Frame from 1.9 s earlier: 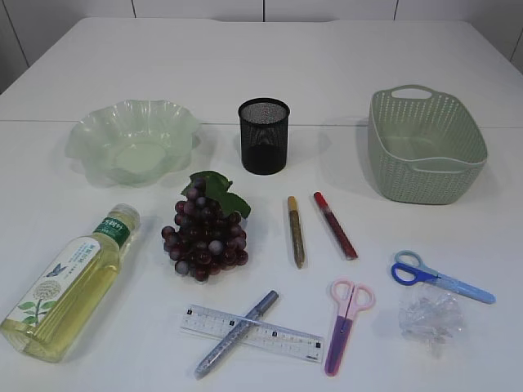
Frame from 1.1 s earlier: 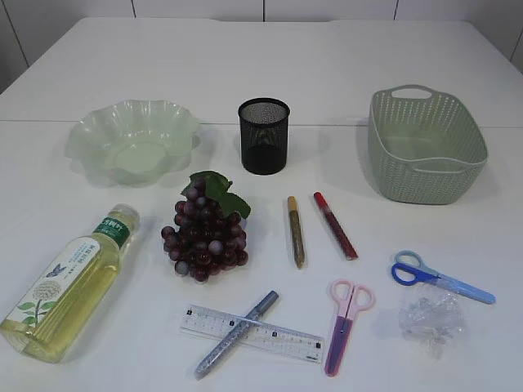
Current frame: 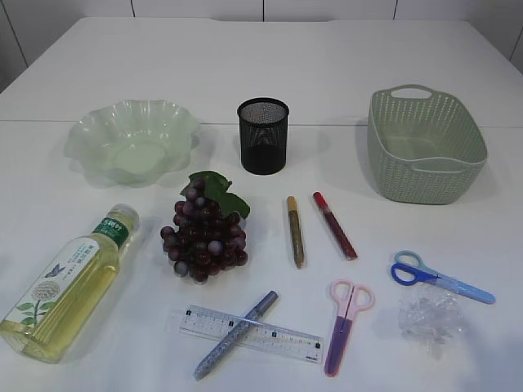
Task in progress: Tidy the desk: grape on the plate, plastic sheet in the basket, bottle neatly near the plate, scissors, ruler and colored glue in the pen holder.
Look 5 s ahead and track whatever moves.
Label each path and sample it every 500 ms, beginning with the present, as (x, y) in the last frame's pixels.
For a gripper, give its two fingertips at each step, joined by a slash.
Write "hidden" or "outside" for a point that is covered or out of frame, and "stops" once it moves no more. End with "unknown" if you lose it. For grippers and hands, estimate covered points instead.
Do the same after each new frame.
bunch of dark purple grapes: (206, 229) (206, 229) (206, 229) (206, 229) (208, 230) (211, 232) (218, 227) (192, 175) (157, 102) (122, 40) (119, 59)
robot's left gripper: outside (26, 145)/(64, 150) (149, 150)/(188, 151) (175, 201)/(217, 199) (186, 219)/(225, 217) (194, 223)/(220, 221) (202, 216)/(210, 216) (189, 143)/(197, 142) (122, 49)/(131, 47) outside (94, 6)/(101, 4)

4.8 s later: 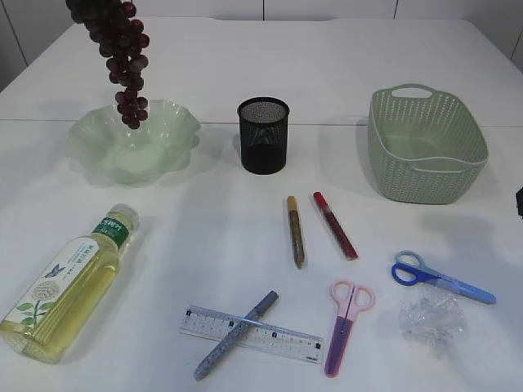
bunch of dark purple grapes: (114, 39) (126, 89) (141, 123) (150, 142) stops
crumpled clear plastic sheet: (432, 320) (432, 320) (432, 320) (432, 320) (432, 320) (432, 320) (434, 322) (439, 325) (445, 328) (438, 297) (428, 229)
robot's left gripper: outside (105, 53)/(117, 49) (102, 83)/(131, 76) (71, 99)/(102, 96) (23, 166)/(57, 167) outside/(24, 180) outside/(20, 186) outside/(18, 222) outside/(20, 217) stops
robot's right gripper: outside outside outside (508, 212)/outside (483, 246)/outside (433, 278)/(491, 281) (421, 311)/(478, 318) (410, 321)/(465, 330) (422, 327)/(449, 331) (416, 304)/(430, 306) (410, 149)/(422, 151)

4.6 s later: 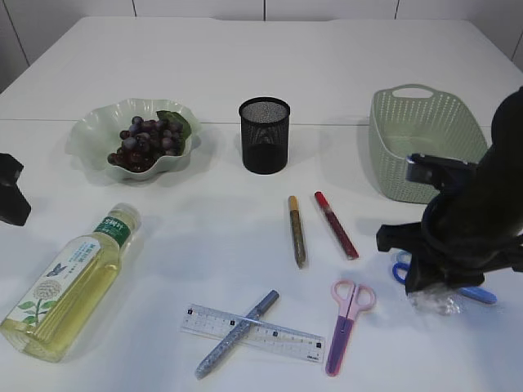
crumpled clear plastic sheet: (437, 292) (427, 220) (417, 148) (422, 159) (425, 166) stops
robot's left gripper: outside/(21, 216) outside/(23, 215) outside/(21, 222) outside/(16, 229) outside/(3, 230) outside/(26, 250) (19, 279)/(63, 294) (39, 285)/(81, 300) (46, 297)/(87, 311) (52, 297)/(82, 308) (55, 291)/(85, 302)
robot's right gripper: (411, 294)/(425, 296) (415, 133)/(427, 136) (398, 105)/(418, 107) (397, 119)/(437, 120) (425, 96)/(474, 97) (473, 247)/outside (482, 269)/outside (480, 265)/outside (478, 262)/outside (477, 260)/outside (475, 259)/outside

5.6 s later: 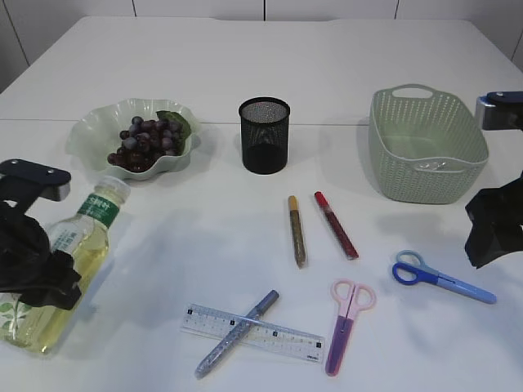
bottle of yellow tea: (62, 269) (50, 170) (62, 107) (97, 105) (139, 131) (155, 165) (150, 166) (148, 167) (147, 170) stops
robot's left gripper: (40, 285)/(72, 297) (35, 205)/(70, 217) (63, 120)/(99, 128) (101, 138)/(134, 147) (141, 160)/(169, 169) (153, 187)/(180, 195) (145, 183)/(175, 189) (146, 183)/(181, 192) (132, 155)/(171, 164) (100, 70)/(144, 80) (64, 75)/(101, 82)

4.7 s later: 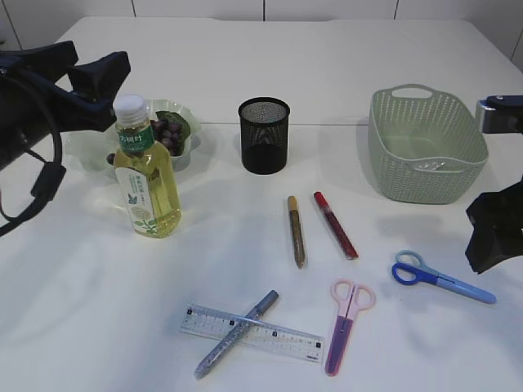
robot's left gripper: (83, 53)/(126, 62) (51, 131)/(87, 140) (19, 269)/(55, 278) (4, 257)/(40, 259) stops
robot's right gripper: (476, 264)/outside (476, 264)/outside (464, 260)/outside (372, 277)/(430, 286) (323, 258)/(374, 276) (326, 288)/(377, 302) (329, 307)/(380, 319) (330, 315)/(380, 326) (328, 310)/(378, 322) (328, 310)/(378, 321) (329, 316)/(379, 328)

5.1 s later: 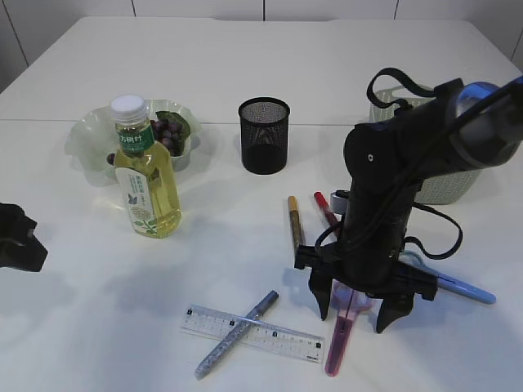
pink scissors with purple sheath: (346, 322) (347, 323) (349, 324) (345, 306) (318, 237) (293, 164) (269, 90) (263, 76) (267, 101) (270, 128) (270, 129)
robot's left gripper: (3, 258)/(39, 261) (3, 259)/(39, 261) (3, 259)/(39, 261) (2, 259)/(38, 261) (1, 259)/(37, 261) outside/(36, 263) outside/(32, 271) outside/(27, 283) stops
robot's right gripper: (327, 317)/(377, 328) (339, 321)/(362, 326) (343, 322)/(358, 325) (338, 304)/(352, 305) (313, 251)/(326, 253) (298, 117)/(309, 122) (265, 69)/(274, 73) (262, 63)/(271, 63) (256, 88)/(272, 86) (270, 70)/(291, 71) (364, 71)/(390, 66)

